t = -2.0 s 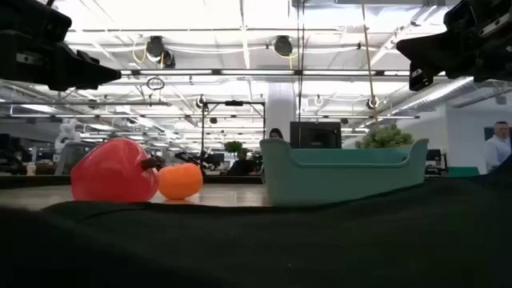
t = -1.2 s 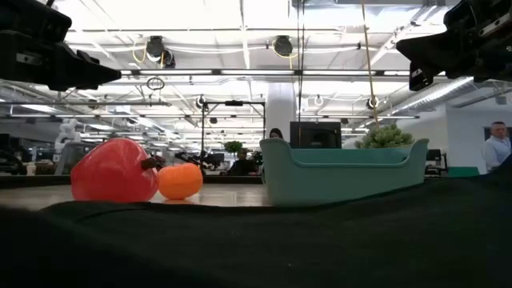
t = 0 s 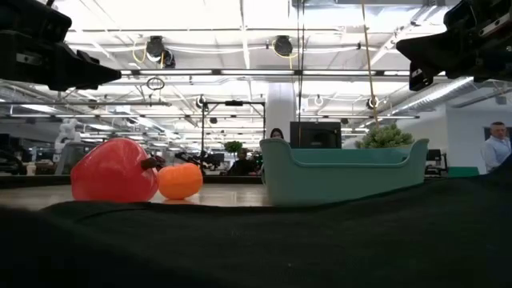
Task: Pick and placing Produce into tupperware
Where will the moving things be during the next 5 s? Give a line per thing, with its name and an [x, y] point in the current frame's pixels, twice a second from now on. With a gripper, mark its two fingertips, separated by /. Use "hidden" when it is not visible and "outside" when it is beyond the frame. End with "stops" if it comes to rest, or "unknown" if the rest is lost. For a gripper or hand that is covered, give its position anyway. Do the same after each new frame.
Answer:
robot's left gripper: [118, 75]/[116, 75] [118, 75]/[116, 75] [118, 75]/[116, 75] [118, 75]/[116, 75] [118, 75]/[116, 75] [118, 75]/[116, 75] [120, 62]/[117, 62] [120, 38]/[118, 36] [122, 52]/[120, 50] [123, 54]/[121, 52] [136, 41]/[134, 39]

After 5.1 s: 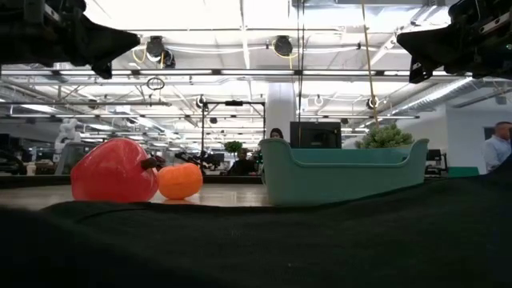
robot's left gripper: [140, 38]/[138, 36] outside outside outside outside outside outside outside outside outside outside

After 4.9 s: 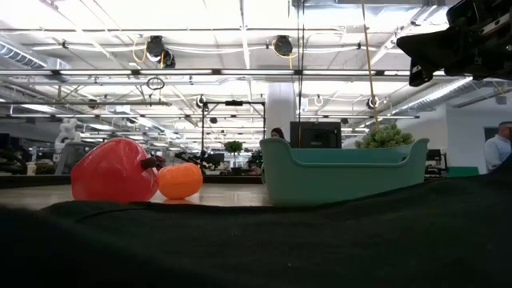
red apple: [114, 171] [114, 171] [114, 171] [114, 171] [114, 171] [116, 171] [117, 171] [125, 169] [135, 87] [146, 40] [164, 31]
robot's left gripper: outside [174, 16]/outside [170, 54]/[129, 18] [158, 122]/[113, 100] [148, 150]/[103, 137] [142, 180]/[94, 175] [144, 180]/[96, 175] [153, 172]/[105, 167] [157, 94]/[119, 70] [163, 51]/[138, 21] [169, 48]/[147, 20]

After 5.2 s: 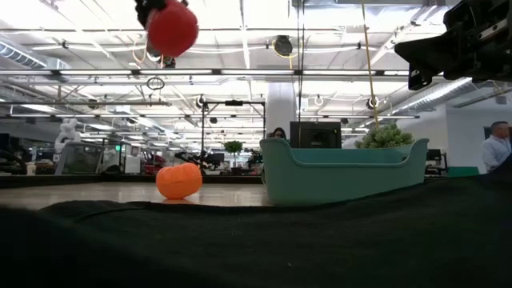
red apple: [172, 28] [217, 35] [285, 25] [297, 30] [311, 32] [325, 59] [327, 111] [324, 135] [321, 153] [319, 159] [317, 159]
robot's left gripper: [185, 40]/[167, 9] [225, 41]/[212, 13] [288, 34]/[282, 9] [302, 45]/[296, 23] [313, 36]/[306, 14] [332, 70]/[318, 59] [337, 110]/[311, 110] [334, 129]/[304, 132] [330, 148]/[299, 151] stops

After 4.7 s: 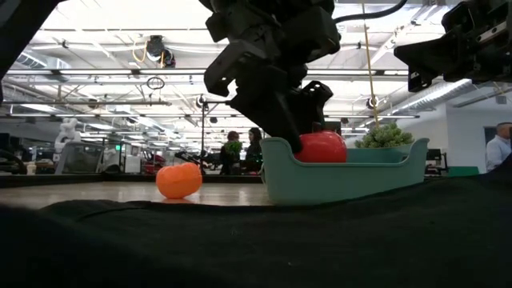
red apple: [318, 159] [317, 159] [317, 159] [319, 166] [310, 170] [317, 169] [317, 169] [321, 169] stops
teal plastic container: [343, 173] [343, 173] [343, 173] [332, 173] [312, 172] stops
robot's left gripper: [327, 152]/[297, 151] [328, 151]/[296, 152] [327, 151]/[297, 151] [324, 172]/[295, 173] [320, 186]/[289, 189] [326, 184]/[297, 186] [329, 183]/[296, 189] [334, 164]/[304, 167] [330, 164]/[300, 165] [329, 136]/[301, 132] [315, 96]/[291, 84]

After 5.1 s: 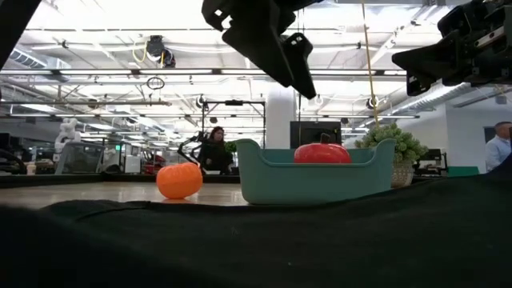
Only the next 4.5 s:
robot's left gripper: [312, 96]/[288, 86] [299, 105]/[295, 104] [284, 142]/[284, 142] [273, 154]/[273, 154] [270, 157]/[270, 157] [276, 155]/[275, 155] [284, 108]/[284, 108] [263, 26]/[263, 26] outside outside

